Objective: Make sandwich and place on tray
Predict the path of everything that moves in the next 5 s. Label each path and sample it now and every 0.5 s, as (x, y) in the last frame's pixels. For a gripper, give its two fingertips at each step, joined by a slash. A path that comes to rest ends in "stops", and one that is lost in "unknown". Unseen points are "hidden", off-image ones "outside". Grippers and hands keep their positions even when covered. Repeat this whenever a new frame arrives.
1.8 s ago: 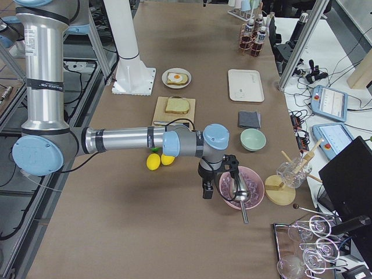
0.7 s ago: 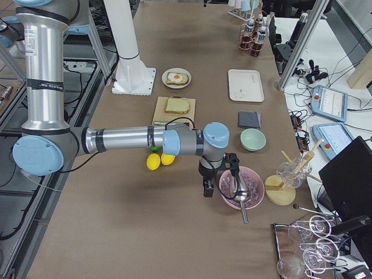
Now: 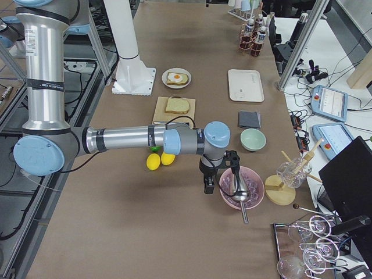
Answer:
robot's left gripper: (206, 4)/(206, 9) (207, 5)/(207, 9) (209, 6)/(209, 9) (219, 3)/(217, 6) (225, 12)/(222, 15) (223, 21)/(221, 23) (212, 36)/(210, 38) (206, 43)/(205, 45) (203, 46)/(202, 48) stops
robot's right gripper: (205, 172)/(207, 191) (208, 170)/(210, 189) (208, 168)/(211, 187) (213, 162)/(218, 180) (216, 156)/(222, 174) (219, 138)/(225, 153) (213, 121)/(216, 136) (205, 106)/(204, 120) (190, 101)/(188, 112) (185, 103)/(183, 112) (184, 107)/(183, 117)

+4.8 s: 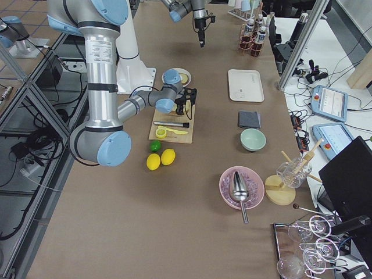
plain bread slice: (177, 106) (177, 106) (177, 106) (177, 105) (179, 101) (181, 96) (182, 91) (180, 86) (178, 80) stops
robot's right gripper: (184, 107)/(182, 116) (184, 107)/(183, 115) (184, 108)/(183, 116) (184, 108)/(182, 115) (184, 110)/(184, 111) (188, 102)/(188, 103) (188, 87)/(188, 88) (181, 76)/(181, 76) stops

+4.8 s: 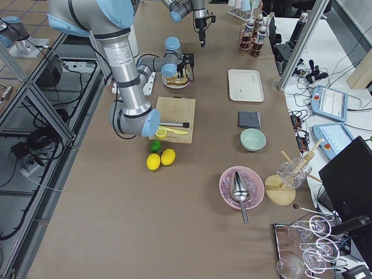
robot's left gripper: (204, 46)/(203, 49) (204, 47)/(203, 49) (204, 46)/(202, 49) (202, 47)/(201, 49) (196, 53)/(194, 55) (185, 61)/(183, 65) (180, 66)/(177, 70) (176, 70)/(174, 72) (176, 70)/(175, 72) (177, 71)/(177, 71) (180, 70)/(180, 70)
robot's right gripper: (182, 77)/(182, 78) (183, 74)/(184, 79) (192, 71)/(192, 83) (208, 88)/(210, 100) (217, 119)/(222, 133) (206, 158)/(212, 175) (200, 173)/(206, 192) stops

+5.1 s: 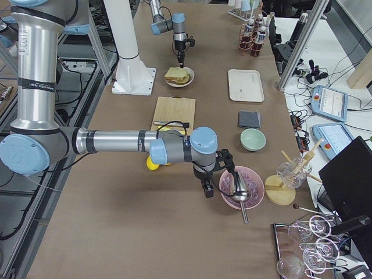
plain bread slice: (176, 73) (196, 70) (217, 67) (232, 67) (239, 72) (246, 77) stops
round white plate: (180, 77) (199, 74) (218, 71) (233, 70) (240, 75) (247, 80) stops
bread slice with fried egg: (178, 78) (199, 75) (219, 72) (234, 72) (241, 77) (247, 81) stops
robot's left gripper: (182, 69)/(182, 69) (197, 64)/(197, 64) (221, 60)/(221, 61) (239, 62)/(239, 62) (245, 66)/(245, 66) (245, 68)/(246, 70) (243, 60)/(244, 65) (224, 41)/(224, 46) (217, 21)/(216, 26) (213, 3)/(211, 9) outside/(202, 4)
robot's right gripper: (201, 175)/(207, 194) (200, 178)/(206, 197) (198, 183)/(203, 203) (197, 185)/(201, 205) (196, 187)/(200, 207) (194, 190)/(198, 210) (193, 191)/(196, 212) (192, 194)/(195, 214) stops

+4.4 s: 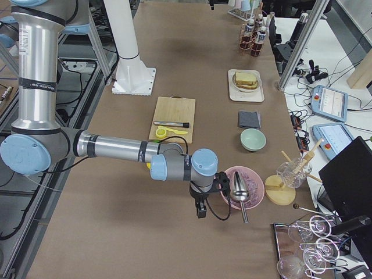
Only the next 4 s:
robot's left gripper: (215, 6)/(212, 12) outside/(204, 5) outside/(201, 1) stops

